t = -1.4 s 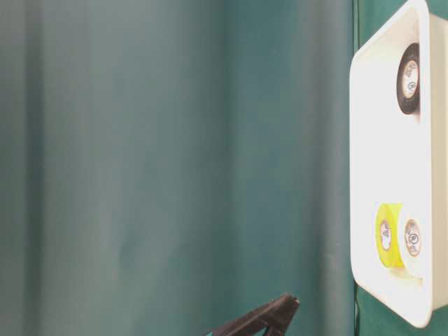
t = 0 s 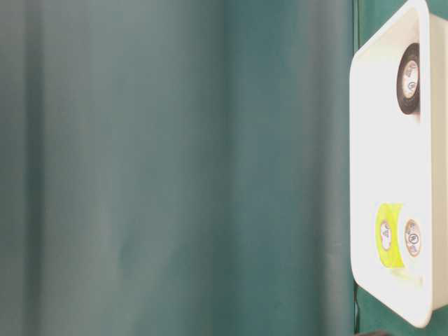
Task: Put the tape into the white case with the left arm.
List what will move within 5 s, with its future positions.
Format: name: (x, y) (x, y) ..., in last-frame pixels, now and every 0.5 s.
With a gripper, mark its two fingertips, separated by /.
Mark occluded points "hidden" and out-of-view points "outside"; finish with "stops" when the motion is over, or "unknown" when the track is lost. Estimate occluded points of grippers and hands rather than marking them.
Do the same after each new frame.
red tape roll: hidden hidden hidden hidden hidden hidden hidden (447, 262) (421, 242) (376, 206) (381, 190)
robot's left gripper: outside outside outside outside outside outside outside outside (379, 219)/(391, 223) (351, 202)/(361, 202) (343, 186)/(352, 184)

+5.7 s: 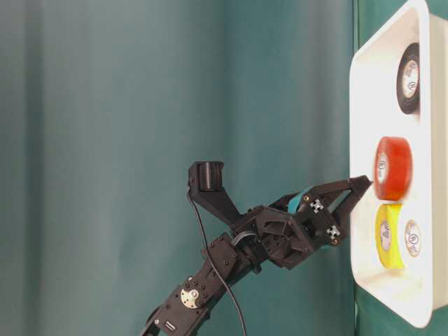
robot's left gripper: (335, 188)/(364, 180) (325, 200)/(355, 195) (296, 213)/(326, 214) (257, 267)/(271, 291) (260, 319)/outside (266, 320)/outside (306, 302)/outside (350, 264)/outside (441, 193)/outside outside outside

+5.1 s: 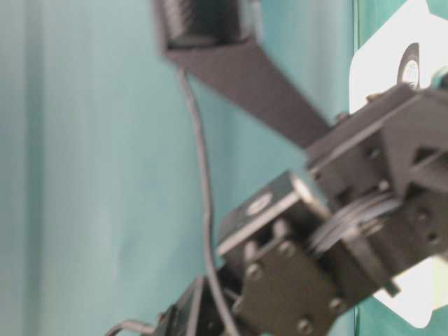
blue tape roll: hidden hidden hidden hidden hidden hidden hidden (435, 149) (382, 160) (369, 166) (381, 169)
robot's left gripper: outside outside outside outside outside outside outside (402, 144)/(413, 140) (356, 162)/(363, 158) (348, 169)/(354, 164) (354, 170)/(361, 165)

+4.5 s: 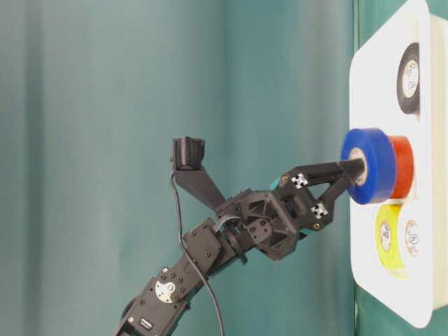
blue tape roll: (369, 166) (381, 169) (409, 155) (415, 151) stops
robot's left gripper: (348, 169)/(354, 164) (354, 170)/(361, 165) (357, 184)/(380, 170) (325, 187)/(344, 176) (287, 233)/(303, 239) (279, 312)/outside outside outside outside (376, 270)/(413, 303) (432, 211)/outside

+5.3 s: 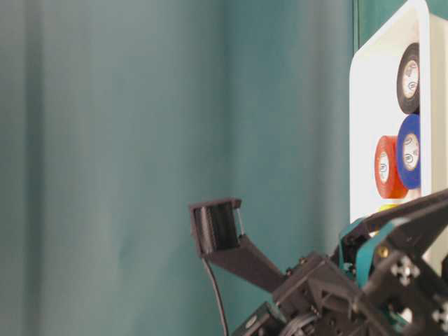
teal tape roll: hidden hidden hidden hidden (447, 192) (424, 204) (397, 182) (379, 146) (386, 125) (394, 122) (394, 122)
robot's left gripper: outside outside outside outside outside (394, 196)/(401, 195) (380, 186)/(387, 183) (360, 147)/(367, 142) (353, 132)/(360, 126) (345, 137)/(367, 117) (334, 139)/(355, 119)

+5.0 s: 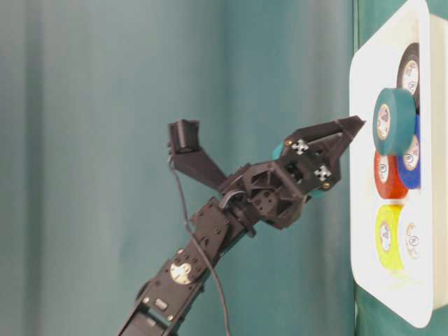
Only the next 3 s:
robot's left gripper: (335, 139)/(355, 119) (308, 156)/(327, 143) (271, 186)/(286, 183) (281, 230)/(297, 242) (290, 241)/(310, 264) (268, 310)/outside outside

